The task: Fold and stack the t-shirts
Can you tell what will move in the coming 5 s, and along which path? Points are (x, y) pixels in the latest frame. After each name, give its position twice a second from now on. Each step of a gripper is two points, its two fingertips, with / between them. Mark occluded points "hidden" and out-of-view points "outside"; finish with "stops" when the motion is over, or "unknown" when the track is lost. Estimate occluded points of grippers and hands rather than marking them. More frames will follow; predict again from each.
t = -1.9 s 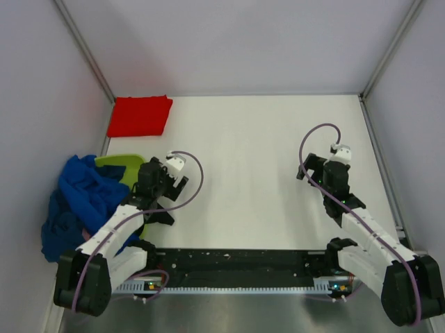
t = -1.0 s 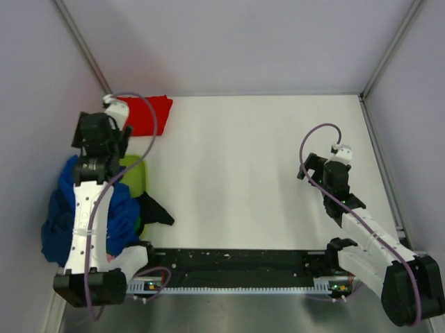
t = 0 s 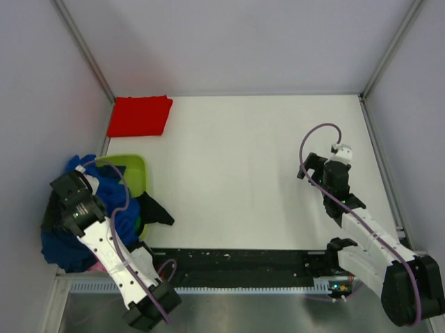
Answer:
navy blue printed t-shirt: (67, 236) (66, 234) (62, 166) (177, 138) (273, 153) (273, 153) (269, 154) (265, 163) (272, 164) (278, 162) (274, 144)
bright blue t-shirt: (99, 200) (99, 200) (107, 200) (115, 201) stops
robot's left gripper: (46, 228)/(73, 233) (69, 248)/(69, 248) (6, 164)/(6, 164) (187, 75)/(187, 75) (237, 128)/(246, 148) (187, 111)/(205, 128) (145, 121)/(167, 134) (150, 119)/(170, 131) (246, 175)/(248, 194) (264, 168)/(268, 184) (246, 141)/(246, 141)
robot's right gripper: (302, 165)/(325, 172) (302, 164)/(325, 171) (302, 164)/(325, 171) (299, 165)/(322, 170) (301, 156)/(326, 161) (291, 188)/(310, 189) (243, 172)/(244, 172) (299, 122)/(299, 122) (328, 138)/(329, 139) (330, 139)/(330, 139) (331, 124)/(332, 125)

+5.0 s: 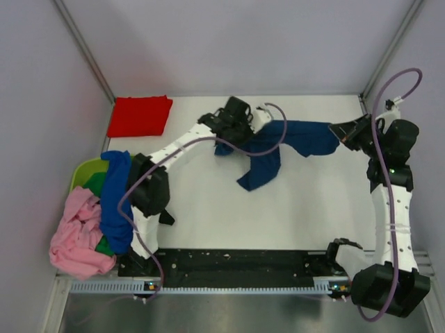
navy blue printed t-shirt: (275, 144) (254, 148) (247, 156) (258, 138) (270, 143) (274, 146) (275, 147) (275, 146) (284, 128) (273, 157) (268, 172)
robot's left gripper: (247, 142)/(247, 142) (213, 133)/(213, 133) (208, 128)/(208, 128) (230, 122)/(230, 122) (223, 107)/(235, 126) (230, 142)/(235, 151) (219, 145)/(225, 153) (221, 150)/(221, 150) (181, 90)/(181, 90) (94, 86)/(94, 86) (142, 111)/(142, 111)
robot's right gripper: (331, 125)/(331, 125) (347, 109)/(347, 109) (346, 114)/(347, 114) (326, 105)/(326, 105) (329, 106)/(329, 106) (327, 112)/(327, 113) (327, 114)/(328, 114) (329, 114)/(329, 114) (363, 83)/(364, 84) (430, 82)/(431, 82) (351, 69)/(352, 69)

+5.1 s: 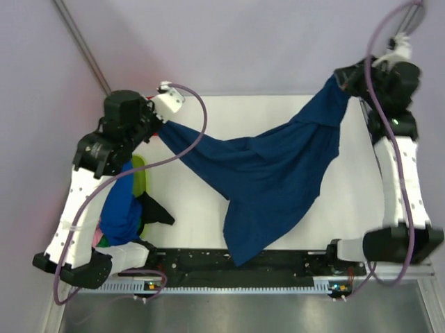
navy blue printed t-shirt: (268, 173) (242, 166) (242, 166) (242, 163) (230, 147) (246, 151) (247, 158) (256, 71) (254, 118) (247, 175) (247, 171)
robot's left gripper: (150, 117)/(150, 117) (170, 141)/(170, 141) (166, 140)/(166, 140) (162, 140)/(162, 140) (150, 117)/(150, 117) (115, 113)/(115, 113) (145, 96)/(145, 96) (146, 43)/(146, 43) (165, 125)/(165, 125) (162, 187)/(162, 187) (160, 174)/(160, 174)
robot's right gripper: (335, 70)/(337, 71) (261, 146)/(278, 137) (254, 245)/(245, 222) (245, 235)/(244, 234) (283, 134)/(283, 133) (380, 100)/(381, 100) (332, 76)/(333, 75) (367, 14)/(369, 13) (315, 164)/(315, 164) (304, 211)/(304, 211) (298, 170)/(298, 169)

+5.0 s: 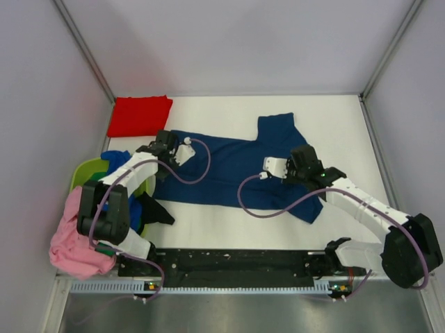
robot's left gripper: (160, 174)/(160, 174) (159, 174)/(160, 175) (160, 159)/(164, 163) (168, 185)/(171, 190) (166, 184)/(169, 189) (166, 184)/(169, 189) (165, 183)/(168, 188) (165, 183)/(169, 188) (164, 187)/(168, 192) (163, 189)/(167, 195) (167, 194)/(173, 201)
robot's right gripper: (298, 168)/(298, 167) (292, 160)/(292, 158) (308, 144)/(325, 144) (303, 201)/(312, 206) (324, 198)/(324, 198) (303, 199)/(312, 206) (311, 205)/(311, 206) (321, 190)/(332, 197) (304, 205)/(316, 216) (321, 208)/(321, 208) (337, 198)/(346, 211)

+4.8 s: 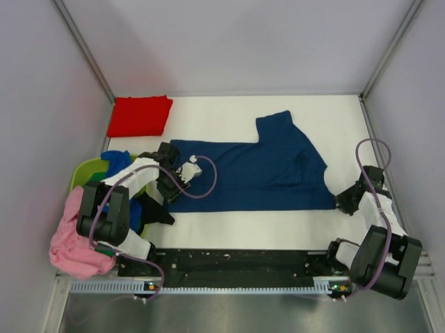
robot's left gripper: (170, 197)/(174, 203) (178, 169)/(184, 177) (268, 173)/(269, 179) (290, 178)/(291, 185) (295, 182)/(295, 182) (277, 160)/(277, 160) (261, 150)/(266, 157) (218, 156)/(222, 169) (173, 208)/(176, 220) (172, 203)/(172, 203) (167, 216)/(168, 221)
robot's right gripper: (335, 203)/(338, 207) (331, 169)/(334, 171) (315, 185)/(315, 185) (315, 184)/(315, 184) (315, 184)/(315, 185) (315, 184)/(316, 185) (316, 184)/(316, 185) (329, 171)/(346, 189) (324, 202)/(332, 215) (336, 202)/(336, 202) (336, 215)/(341, 226)

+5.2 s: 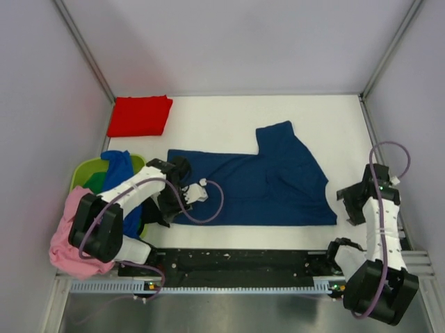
navy blue printed t-shirt: (253, 185) (253, 185) (253, 185) (253, 184) (254, 183) (254, 183) (254, 183) (254, 183) (253, 183) (253, 186) (250, 196)
robot's left gripper: (167, 212)/(170, 221) (228, 159)/(231, 163) (266, 169)/(270, 173) (269, 172)/(270, 173) (267, 171)/(267, 171) (265, 163)/(272, 168) (201, 123)/(211, 131) (168, 139)/(177, 147) (177, 152)/(177, 152) (172, 155)/(172, 155) (167, 175)/(167, 175)
robot's right gripper: (340, 201)/(349, 219) (301, 157)/(307, 159) (295, 167)/(303, 168) (299, 167)/(299, 167) (305, 164)/(305, 164) (302, 159)/(309, 160) (292, 110)/(309, 116) (279, 117)/(288, 123) (275, 126)/(276, 126) (288, 139)/(289, 139) (312, 185)/(312, 186)

